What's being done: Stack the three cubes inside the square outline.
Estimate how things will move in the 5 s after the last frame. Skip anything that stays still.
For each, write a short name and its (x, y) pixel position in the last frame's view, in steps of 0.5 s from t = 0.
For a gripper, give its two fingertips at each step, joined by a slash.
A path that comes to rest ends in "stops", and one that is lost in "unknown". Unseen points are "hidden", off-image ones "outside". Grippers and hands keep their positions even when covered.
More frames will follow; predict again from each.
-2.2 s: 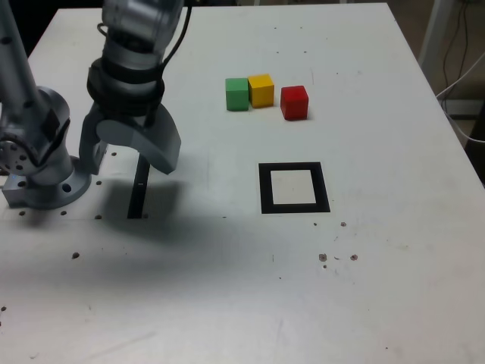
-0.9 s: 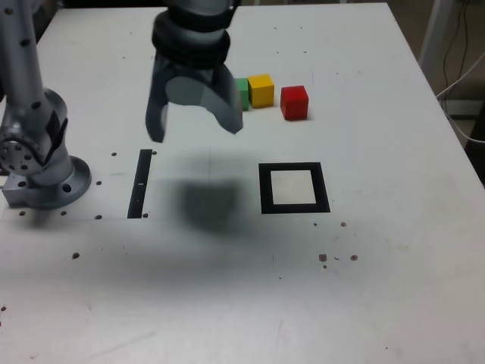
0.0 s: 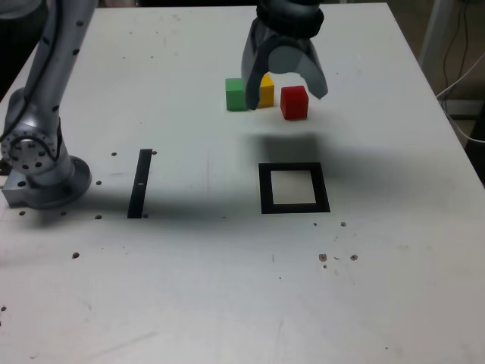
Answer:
red cube: (294, 103) (294, 103) (294, 103) (292, 103) (291, 102) (286, 102) (285, 100) (279, 116) (278, 139) (284, 156) (290, 172)
gripper: (313, 112)/(255, 100) (321, 110)/(267, 98) (324, 118)/(272, 106) (312, 122)/(277, 114) (296, 119)/(277, 115) (295, 119)/(277, 114) (295, 119)/(277, 114) (290, 130)/(269, 124) (286, 170)/(263, 163) (294, 187)/(271, 181) (336, 204)/(274, 187)

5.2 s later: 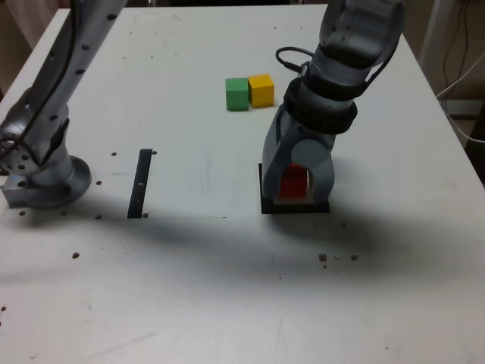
gripper: (335, 206)/(272, 188) (331, 185)/(267, 169) (320, 132)/(260, 119) (309, 99)/(253, 89) (302, 85)/(247, 73) (308, 83)/(254, 64) (295, 84)/(247, 56) (295, 100)/(256, 67) (305, 104)/(270, 72) (310, 97)/(273, 67) (304, 99)/(268, 71)

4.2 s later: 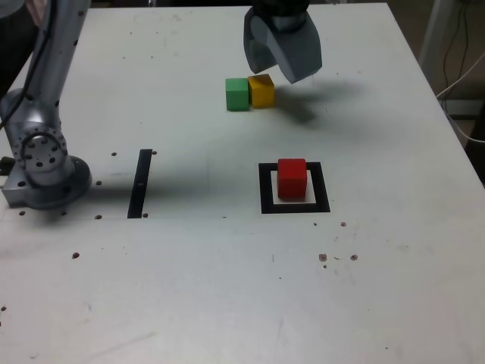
yellow cube: (261, 91) (261, 91) (261, 91) (264, 93) (266, 94) (265, 94) (271, 93) (281, 95) (289, 124) (290, 144) (290, 146)
gripper: (307, 101)/(271, 70) (309, 95)/(272, 66) (301, 106)/(267, 80) (292, 114)/(270, 96) (286, 109)/(273, 98) (285, 108)/(273, 98) (296, 100)/(283, 90) (310, 115)/(297, 103) (319, 147)/(307, 131) (320, 168)/(309, 151) (319, 169)/(311, 151)

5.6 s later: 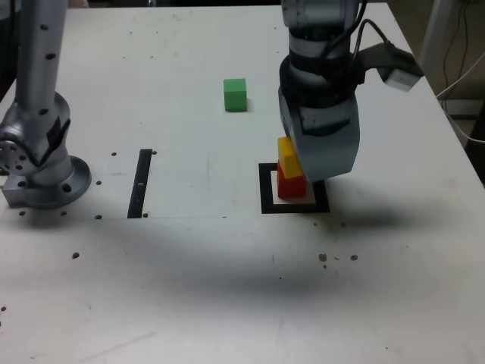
yellow cube: (296, 156) (293, 157) (289, 158) (285, 159) stops
gripper: (324, 179)/(317, 161) (323, 179)/(315, 161) (324, 210)/(302, 158) (327, 207)/(303, 154) (337, 164)/(308, 115) (326, 95)/(281, 61) (307, 57)/(250, 39) (250, 44)/(194, 25) (254, 74)/(201, 56) (250, 98)/(203, 80) (234, 100)/(209, 90)

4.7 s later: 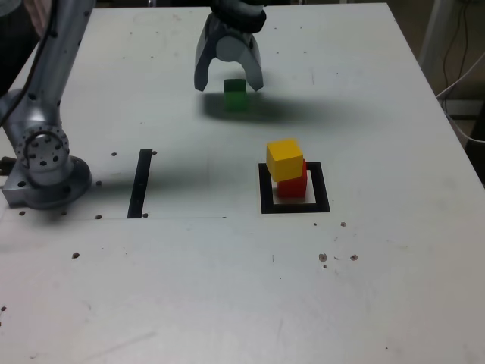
green cube: (235, 96) (233, 96) (227, 96) (221, 96) (227, 86) (239, 83) (254, 94) (268, 113) (281, 129) (284, 135) (285, 135)
gripper: (249, 101)/(205, 85) (227, 96)/(210, 90) (228, 96)/(211, 90) (229, 96)/(212, 90) (234, 87)/(216, 81) (257, 77)/(237, 69) (267, 94)/(245, 86) (285, 118)/(262, 108) (297, 130)/(275, 119) (333, 150)/(268, 117) (334, 142)/(267, 109)

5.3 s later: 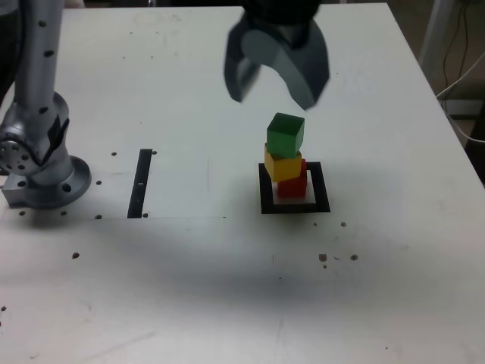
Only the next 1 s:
gripper: (317, 121)/(248, 91) (243, 100)/(176, 75) (204, 133)/(140, 113)

